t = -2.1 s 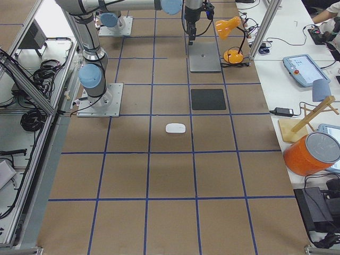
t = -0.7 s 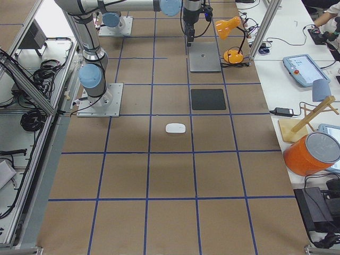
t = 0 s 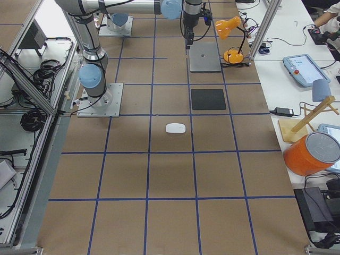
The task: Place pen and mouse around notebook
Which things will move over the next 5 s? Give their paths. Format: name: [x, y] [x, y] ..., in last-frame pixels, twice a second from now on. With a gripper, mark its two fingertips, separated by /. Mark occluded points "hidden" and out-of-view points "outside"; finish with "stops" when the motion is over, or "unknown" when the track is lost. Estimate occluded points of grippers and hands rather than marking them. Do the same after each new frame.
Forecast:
white computer mouse: [175, 128] [175, 128] [175, 128] [175, 128] [175, 129] [176, 130] [176, 130] [176, 129] [182, 121] [195, 105] [201, 99]
pink pen: hidden hidden hidden [175, 9] [175, 9] [175, 9] [175, 8] [177, 5] [181, 11] [183, 22] [182, 31]
robot's left gripper: outside outside outside/[176, 2] [176, 2]/[176, 7] [176, 5]/[177, 11] [176, 8]/[176, 11] [176, 9]/[176, 10] [177, 6]/[178, 7] [184, 10]/[185, 11] [186, 20]/[188, 21] [185, 31]/[187, 31]
robot's right gripper: [186, 38]/[188, 49] [185, 44]/[187, 55] [183, 80]/[186, 92] [177, 112]/[179, 125] [174, 120]/[175, 133] [175, 126]/[177, 139] [175, 131]/[175, 137] [176, 127]/[176, 132] [177, 127]/[178, 131] [193, 107]/[194, 110] [205, 97]/[205, 100]

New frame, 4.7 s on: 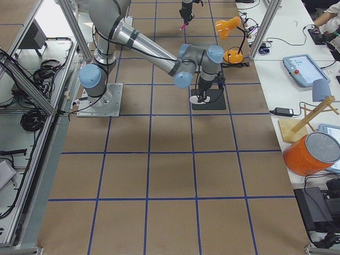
pink pen: [184, 26] [180, 35] [177, 43] [175, 50] [175, 54] [175, 57] stops
robot's left gripper: [186, 24]/[188, 25] [183, 35]/[185, 35] [177, 46]/[179, 47] [175, 51]/[177, 52] [176, 54]/[178, 54] [176, 56]/[178, 57] [173, 56]/[180, 56] [175, 47]/[186, 50] [181, 34]/[188, 39] [182, 22]/[186, 28] [180, 6]/[183, 13]
robot's right gripper: [199, 99]/[200, 102] [206, 97]/[207, 100] [206, 98]/[206, 101] [207, 91]/[208, 102] [212, 77]/[214, 88] [204, 48]/[207, 59] [191, 30]/[194, 41] [189, 34]/[192, 44] stops

